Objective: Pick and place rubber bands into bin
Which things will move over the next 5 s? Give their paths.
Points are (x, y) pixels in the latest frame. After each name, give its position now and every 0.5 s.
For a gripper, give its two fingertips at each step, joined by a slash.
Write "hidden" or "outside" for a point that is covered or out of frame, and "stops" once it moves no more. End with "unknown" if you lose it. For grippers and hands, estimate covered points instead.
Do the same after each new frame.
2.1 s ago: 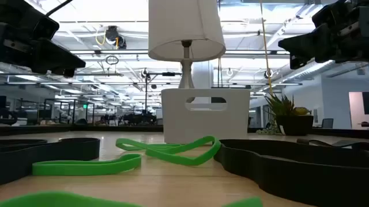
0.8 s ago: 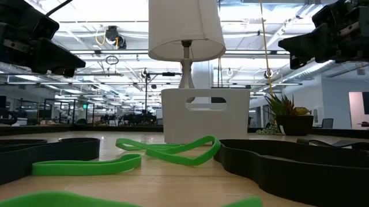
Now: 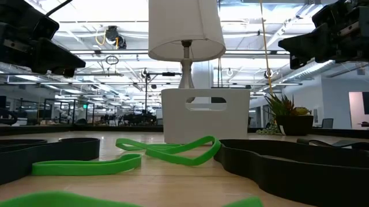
robot's left gripper: (84, 65)/(83, 65) (84, 65)/(83, 65) (84, 65)/(83, 65) (84, 65)/(83, 65) (84, 65)/(83, 65) (88, 47)/(87, 46) (89, 28)/(88, 28) (91, 20)/(91, 20) (94, 23)/(94, 23) (95, 27)/(94, 27) (95, 32)/(95, 32)
robot's right gripper: (283, 53)/(282, 53) (283, 53)/(282, 53) (283, 53)/(282, 53) (283, 53)/(282, 53) (283, 53)/(282, 53) (283, 53)/(282, 53) (282, 38)/(282, 39) (283, 19)/(282, 19) (275, 18)/(274, 18) (319, 57)/(308, 62) (340, 97)/(298, 106)

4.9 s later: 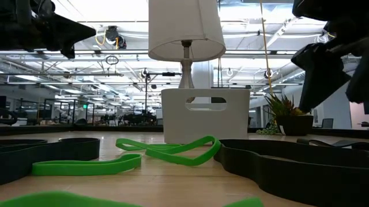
thin black rubber band: (336, 145) (336, 145) (334, 144) (317, 126) (281, 82) (246, 38) hidden hidden hidden hidden hidden
robot's right gripper: (339, 92)/(301, 102) (345, 146)/(305, 139) (338, 154)/(311, 147) (309, 141)/(306, 140) (261, 26)/(261, 27) (241, 11)/(241, 12) (215, 54)/(215, 54) (204, 105)/(204, 106) (206, 117)/(206, 118) (200, 108)/(201, 110) (203, 47)/(203, 49)

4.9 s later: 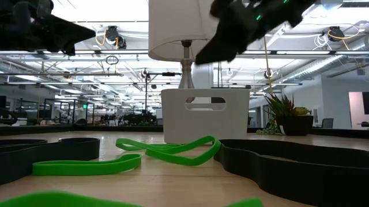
thin black rubber band: (18, 144) (18, 144) (18, 144) (18, 144) (18, 144) (18, 144) (17, 143) (20, 107) (50, 35) (55, 72) (66, 72)
robot's left gripper: (95, 34)/(94, 34) (87, 57)/(86, 56) (84, 38)/(84, 38) (56, 38)/(56, 38) (29, 122)/(11, 118) (17, 154)/outside (5, 166)/outside (22, 93)/(21, 93) (77, 12)/(77, 11) (77, 55)/(77, 55) (87, 48)/(87, 48)
robot's right gripper: (200, 57)/(200, 61) (229, 49)/(228, 50) (248, 47)/(248, 47) (252, 30)/(251, 30) (251, 34)/(251, 34) (252, 35)/(251, 35) (252, 37)/(251, 37) (252, 38)/(251, 38) (252, 38)/(251, 38) (252, 39)/(251, 39) (252, 42)/(252, 43)

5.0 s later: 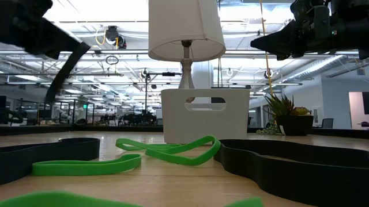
thin black rubber band: (66, 72) (128, 71) (193, 75) (202, 98) hidden hidden hidden hidden hidden hidden hidden
robot's left gripper: (87, 48)/(87, 48) (130, 43)/(130, 43) (191, 68)/(191, 68) (200, 98)/(200, 98) (205, 84)/(206, 85) (172, 13)/(170, 13) (131, 11)/(131, 11) (111, 34)/(111, 34) (110, 40)/(109, 39) stops
robot's right gripper: (252, 42)/(252, 43) (252, 43)/(252, 43) (252, 43)/(252, 43) (252, 43)/(252, 43) (252, 43)/(252, 43) (252, 45)/(252, 45) (252, 43)/(252, 44) (252, 43)/(252, 44) (252, 42)/(252, 42) outside outside

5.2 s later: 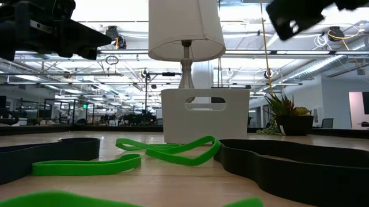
wide black rubber band: (299, 168) (299, 168) (301, 169) (303, 169) (280, 114) (258, 56) (280, 67) (283, 63) (253, 51) (224, 78) (203, 95)
robot's left gripper: (110, 39)/(109, 39) (110, 39)/(109, 38) (110, 39)/(109, 39) (110, 39)/(109, 39) (110, 40)/(109, 39) (110, 40)/(109, 40) (110, 48)/(109, 47) (113, 49)/(111, 49) stops
robot's right gripper: outside/(266, 11) (275, 64)/(243, 73) (248, 130)/(232, 126) (249, 153)/(237, 146) (239, 98)/(238, 98) (238, 15)/(238, 15) (260, 35)/(260, 35) (268, 35)/(268, 35) (241, 25)/(241, 25) (207, 54)/(207, 54) (204, 69)/(205, 69)

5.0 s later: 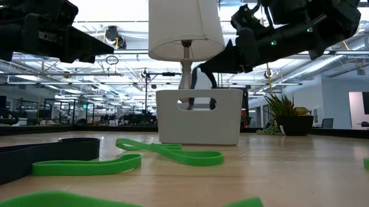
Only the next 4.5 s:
wide black rubber band: (203, 95) (201, 98) (201, 118) hidden hidden hidden hidden hidden hidden hidden
robot's left gripper: (113, 49)/(112, 49) (113, 50)/(112, 50) (113, 50)/(112, 50) (113, 50)/(112, 50) (108, 62)/(106, 62) (123, 80)/(123, 80) (140, 92)/(139, 92) (155, 103)/(154, 103) (154, 100)/(154, 100) (125, 53)/(124, 53)
robot's right gripper: (204, 69)/(205, 69) (203, 71)/(207, 74) (209, 87)/(213, 89) (206, 71)/(209, 73) (207, 62)/(207, 62) (209, 54)/(209, 54) (224, 26)/(224, 26) (225, 28)/(225, 28) (226, 29)/(226, 29) (249, 26)/(249, 26)

